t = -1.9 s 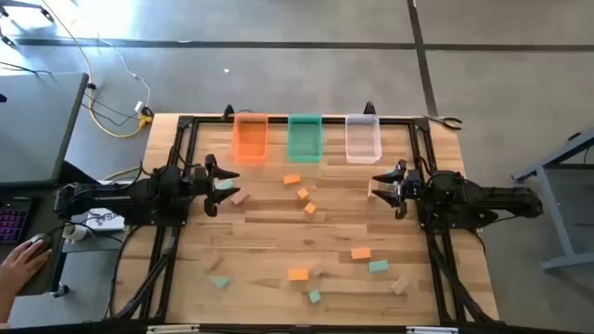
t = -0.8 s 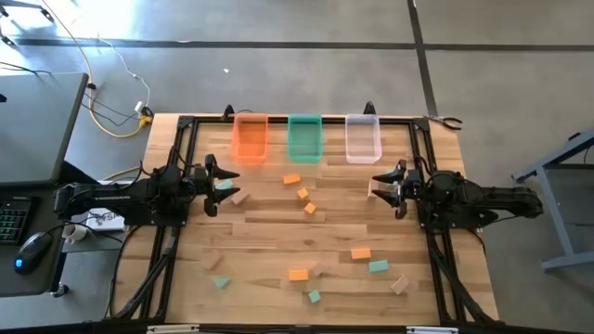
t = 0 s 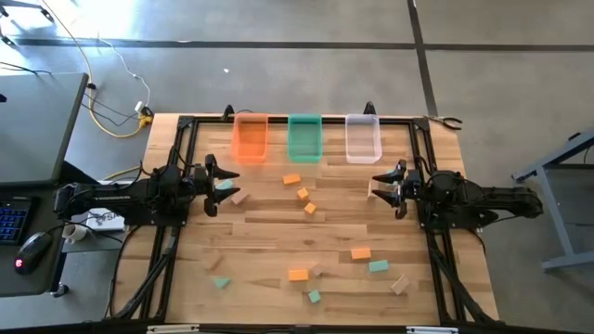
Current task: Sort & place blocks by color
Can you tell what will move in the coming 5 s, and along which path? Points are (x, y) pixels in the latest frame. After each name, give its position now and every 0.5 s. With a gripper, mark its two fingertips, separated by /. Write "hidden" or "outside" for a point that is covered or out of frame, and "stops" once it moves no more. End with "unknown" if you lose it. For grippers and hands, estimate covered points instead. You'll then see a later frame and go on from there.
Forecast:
robot's right gripper: (371, 190)/(372, 179) (371, 190)/(372, 179) (371, 190)/(372, 179) (371, 190)/(372, 179) (371, 190)/(372, 179) (371, 190)/(372, 179) (371, 190)/(372, 179) (372, 190)/(372, 179) (378, 172)/(380, 163) (389, 148)/(394, 138) (388, 138)/(397, 132)

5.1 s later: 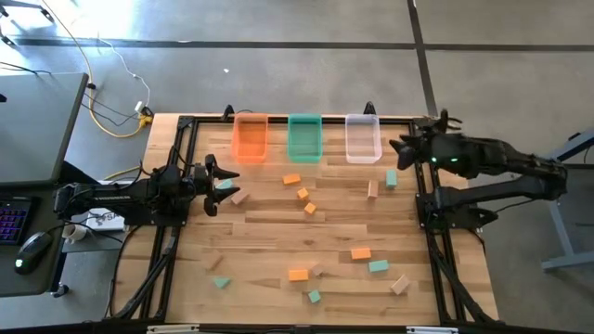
plain wooden block: (372, 189) (372, 189) hidden hidden hidden hidden hidden hidden hidden (357, 133) (358, 134)
robot's left gripper: (240, 176)/(241, 188) (240, 176)/(241, 189) (240, 177)/(241, 189) (240, 175)/(241, 187) (240, 174)/(241, 186) (240, 174)/(241, 186) (240, 175)/(241, 187) (238, 170)/(241, 181) (238, 168)/(241, 180) (236, 163)/(240, 175) (234, 159)/(238, 171)
robot's right gripper: (388, 143)/(398, 139) (381, 173)/(393, 171) (373, 190)/(385, 186) (385, 188)/(396, 182) (378, 187)/(390, 183) (369, 188)/(381, 186) (369, 191)/(380, 189) (369, 191)/(374, 190) (353, 177)/(359, 175) (352, 139)/(358, 136) (356, 145)/(361, 143)

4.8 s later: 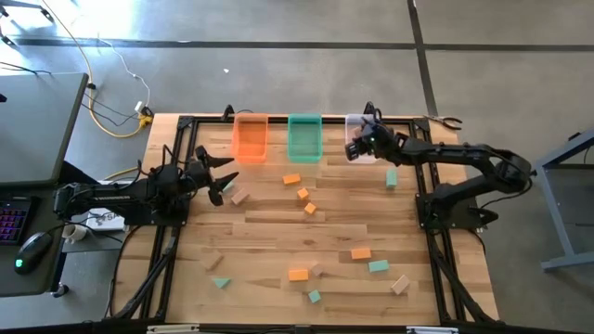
plain wooden block: (357, 134) (358, 135) hidden hidden (355, 148) stops
robot's left gripper: (235, 160)/(239, 173) (234, 159)/(238, 171) (242, 153)/(247, 166) (267, 155)/(271, 168) (284, 155)/(288, 170) (286, 169)/(289, 182) (288, 173)/(290, 186) (289, 179)/(290, 185) (288, 176)/(289, 181) (280, 165)/(281, 170) (242, 140)/(245, 145)
robot's right gripper: (354, 140)/(359, 138) (356, 144)/(361, 142) (355, 140)/(365, 136) (353, 133)/(363, 128) (350, 139)/(359, 133) (348, 143)/(357, 137) (349, 145)/(357, 138) (348, 146)/(357, 140) (341, 166)/(347, 158) (347, 198)/(351, 189) (353, 224)/(355, 213)

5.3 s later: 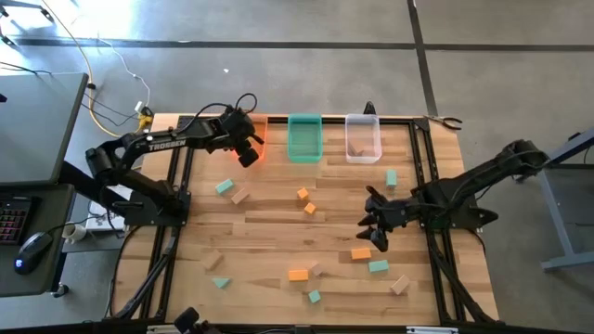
teal rectangular block: (378, 265) (378, 265) (378, 265) (378, 265) (378, 265) hidden hidden hidden hidden hidden (314, 141)
robot's left gripper: (244, 138)/(247, 143) (246, 141)/(250, 147) (247, 136)/(253, 144) (254, 137)/(259, 147) (253, 135)/(258, 145) (253, 135)/(258, 145) (253, 135)/(258, 145) (253, 136)/(259, 146) (256, 139)/(260, 150) (244, 154)/(248, 164) (239, 164)/(243, 175)
robot's right gripper: (356, 237)/(358, 226) (359, 250)/(362, 240) (357, 252)/(360, 241) (367, 255)/(366, 241) (376, 270)/(376, 256) (378, 275)/(377, 262) (378, 271)/(379, 259) (377, 266)/(378, 260) (355, 225)/(358, 219) (325, 183)/(328, 178) (311, 146)/(315, 141)

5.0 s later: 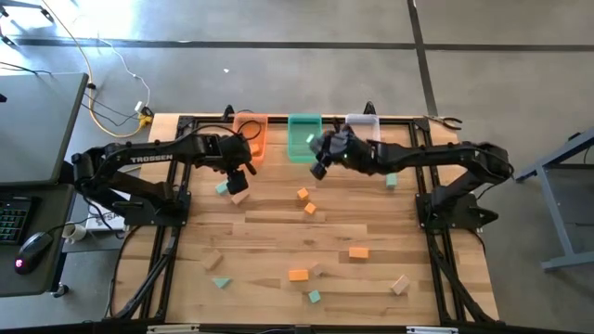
teal rectangular block: (314, 141) (309, 130) (310, 132) (310, 135) (309, 135) (305, 146) stops
robot's left gripper: (239, 164)/(243, 175) (242, 163)/(245, 174) (241, 167)/(245, 178) (256, 163)/(258, 174) (277, 151)/(278, 164) (277, 150)/(278, 164) (269, 142)/(274, 157) (262, 147)/(266, 162) stops
robot's right gripper: (311, 146)/(315, 141) (306, 135)/(310, 131) (307, 142)/(311, 138) (307, 140)/(311, 137) (306, 141)/(310, 137) (304, 141)/(311, 136) (299, 150)/(304, 143) (308, 191)/(307, 180) (312, 205)/(307, 194) (312, 215)/(306, 205) (313, 218)/(306, 208)

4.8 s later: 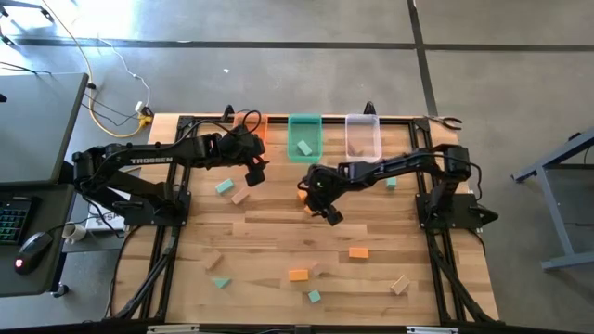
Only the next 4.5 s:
orange cube: (310, 209) hidden hidden hidden (308, 176) (310, 170) (312, 162) (308, 159) (301, 159) (294, 159)
robot's left gripper: (263, 147)/(268, 161) (263, 147)/(268, 162) (263, 147)/(268, 162) (263, 147)/(268, 162) (276, 144)/(280, 160) (291, 142)/(294, 158) (296, 149)/(292, 160) (297, 151)/(291, 162) (298, 155)/(292, 167) (297, 155)/(289, 166)
robot's right gripper: (312, 216)/(306, 206) (314, 219)/(308, 209) (316, 217)/(311, 208) (313, 210)/(310, 205) (306, 188)/(304, 181) (311, 163)/(310, 155) (311, 168)/(308, 160) (298, 170)/(296, 161) (291, 170)/(289, 161) (289, 163)/(287, 155)

